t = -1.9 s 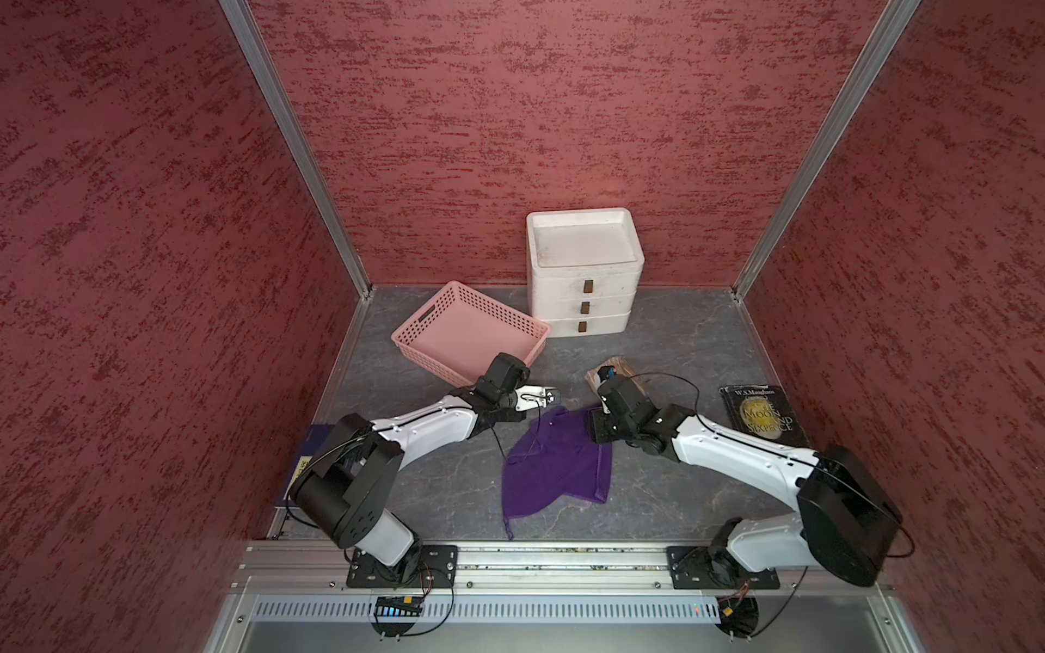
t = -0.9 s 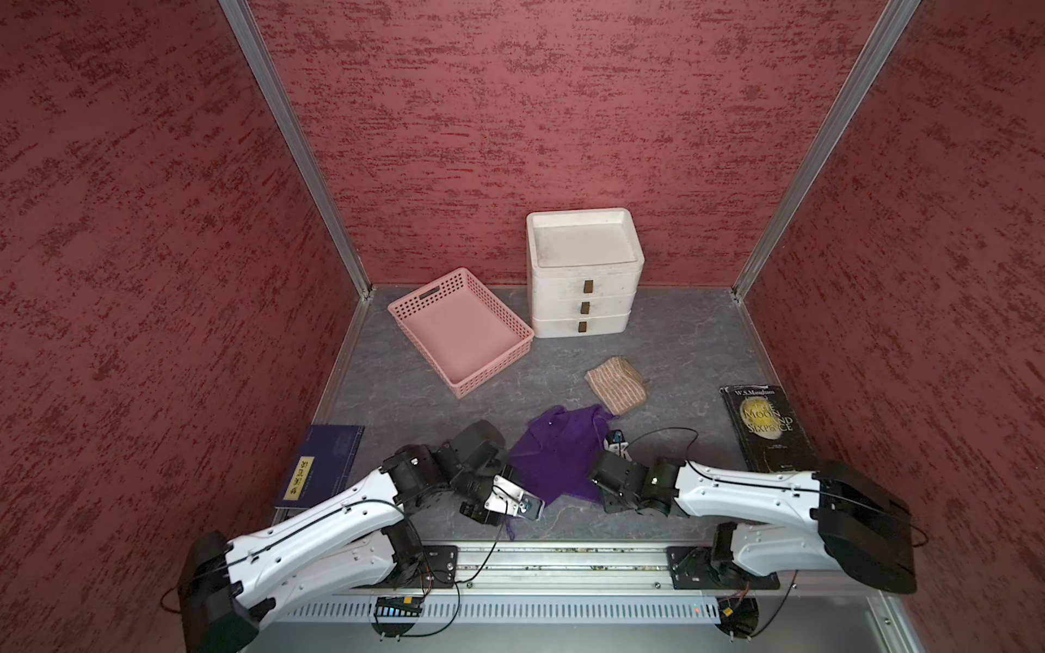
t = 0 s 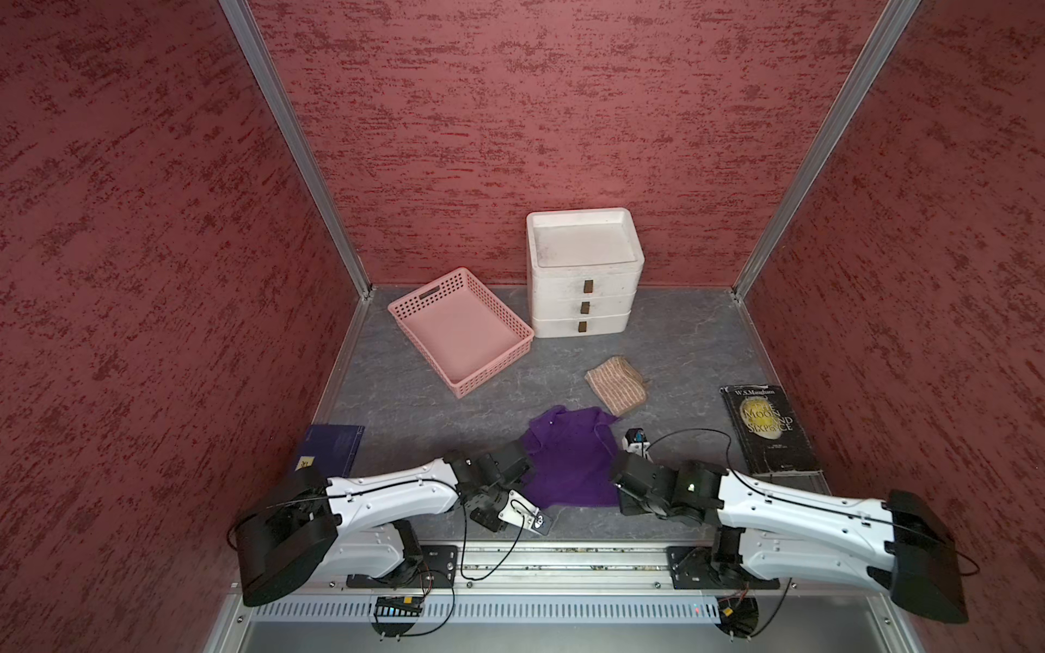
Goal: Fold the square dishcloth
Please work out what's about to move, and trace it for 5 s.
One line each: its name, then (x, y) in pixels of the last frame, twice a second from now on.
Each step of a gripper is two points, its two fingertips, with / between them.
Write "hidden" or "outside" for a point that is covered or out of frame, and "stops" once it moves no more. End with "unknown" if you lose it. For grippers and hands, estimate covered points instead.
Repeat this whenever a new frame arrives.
purple dishcloth: (570, 460) (562, 464) (566, 450) (555, 424) (548, 440) (542, 472) (539, 477) (539, 474) stops
robot's left gripper: (514, 509)/(512, 513) (492, 498)/(492, 499) (495, 407)/(495, 407) (481, 384)/(482, 385) (485, 436)/(485, 437) (469, 503)/(469, 504) (474, 491)/(474, 491) (477, 452)/(479, 468) (478, 416)/(484, 435) (488, 479)/(489, 494) (492, 470)/(492, 484)
robot's right gripper: (626, 491)/(627, 491) (629, 485)/(630, 485) (613, 435)/(614, 435) (618, 396)/(619, 396) (627, 443)/(628, 443) (611, 510)/(611, 510) (600, 491)/(601, 491) (595, 460)/(610, 461) (580, 444)/(600, 440) (570, 491)/(588, 485) (572, 478)/(591, 475)

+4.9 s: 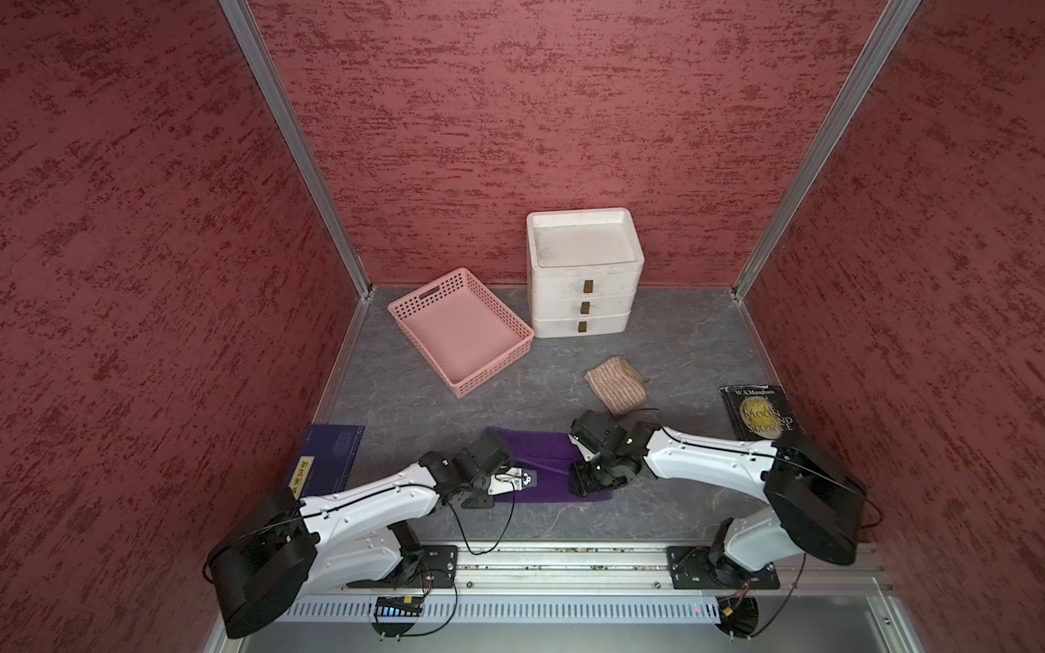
purple dishcloth: (542, 467) (539, 467) (535, 467) (531, 466) (529, 465) (530, 467) (539, 467) (553, 462) (563, 459) stops
robot's left gripper: (492, 470)/(492, 485) (487, 472)/(486, 486) (477, 479)/(475, 493) (477, 478)/(475, 491) (474, 478)/(473, 490) (470, 473)/(468, 486) (477, 460)/(477, 475) (508, 420)/(508, 432) (533, 370)/(535, 390) (530, 453)/(528, 480) (526, 466)/(524, 492)
robot's right gripper: (571, 489)/(589, 484) (579, 429)/(597, 429) (558, 446)/(571, 442) (520, 469)/(529, 465) (553, 438)/(561, 436) (572, 423)/(582, 420) (571, 451)/(572, 451) (589, 496)/(590, 495) (584, 472)/(586, 472) (556, 406)/(572, 405) (558, 398)/(572, 396)

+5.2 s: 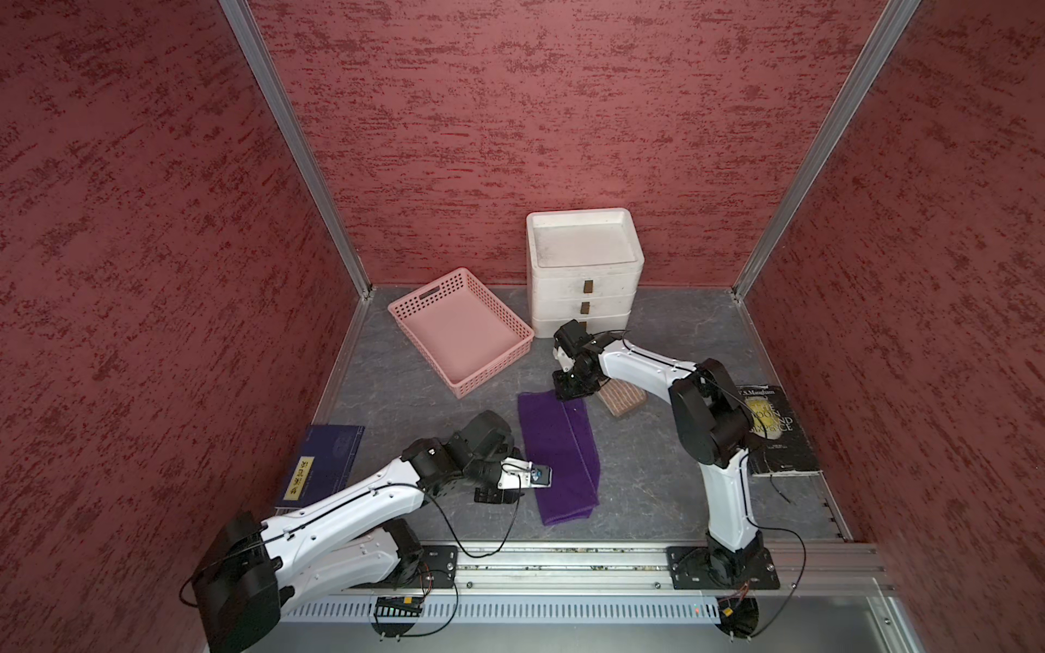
robot's left gripper: (524, 466)/(522, 492) (518, 466)/(516, 493) (522, 473)/(518, 500) (530, 488)/(524, 516) (541, 447)/(540, 469) (548, 406)/(551, 421) (545, 403)/(547, 417) (544, 390)/(545, 402) stops
robot's right gripper: (559, 396)/(570, 394) (567, 398)/(567, 398) (576, 386)/(577, 386) (603, 388)/(603, 388) (593, 389)/(608, 387) (602, 480)/(619, 482) (577, 486)/(589, 489) (585, 488)/(585, 488) (565, 491)/(575, 493) (567, 493)/(568, 493) (576, 509)/(580, 510)

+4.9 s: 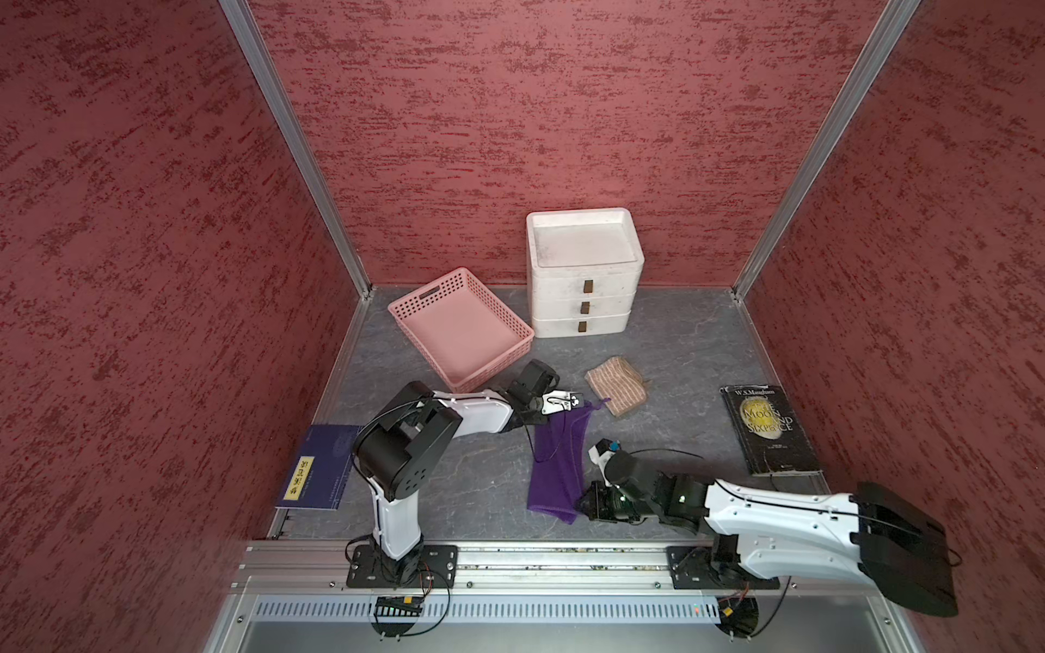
purple dishcloth: (558, 460) (560, 450) (561, 448) (562, 442) (562, 441) (560, 438) (557, 439) (541, 490) (544, 497) (551, 478) (552, 469)
robot's left gripper: (543, 391)/(544, 402) (540, 391)/(541, 405) (558, 461)/(555, 483) (564, 501)/(560, 520) (565, 487)/(560, 510) (568, 481)/(564, 506) (568, 488)/(568, 491) (540, 519)/(540, 522) (543, 514)/(542, 516) (560, 477)/(559, 478) (565, 447)/(564, 451)
robot's right gripper: (575, 508)/(577, 508) (578, 479)/(587, 480) (546, 426)/(551, 426) (551, 429)/(555, 430) (551, 429)/(555, 430) (552, 430)/(555, 430) (551, 431)/(558, 431) (525, 470)/(534, 467) (546, 473)/(554, 472) (571, 464)/(574, 465) (592, 434)/(597, 436)

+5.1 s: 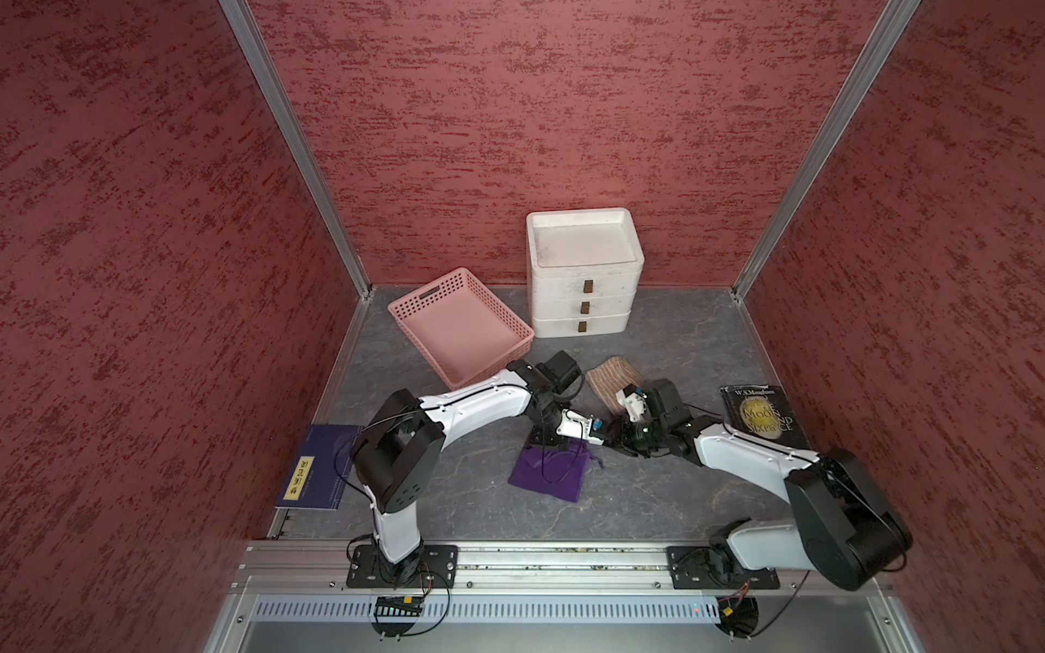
purple dishcloth: (552, 469) (552, 467) (552, 467) (550, 452) stops
robot's left gripper: (567, 441)/(565, 449) (564, 379)/(562, 409) (549, 424)/(551, 432) (540, 418)/(542, 424) (501, 382)/(517, 404) (444, 398)/(470, 418) (433, 406)/(460, 423) (418, 376)/(452, 385) (422, 380)/(458, 386) (421, 378)/(459, 384) (410, 353)/(448, 354)
robot's right gripper: (595, 439)/(601, 441) (593, 449)/(600, 451) (559, 475)/(564, 476) (557, 472)/(563, 473) (537, 480)/(542, 481) (516, 455)/(521, 456) (516, 457)/(523, 458) (555, 365)/(586, 357) (684, 372)/(730, 381) (673, 384)/(714, 389) (676, 354)/(716, 359)

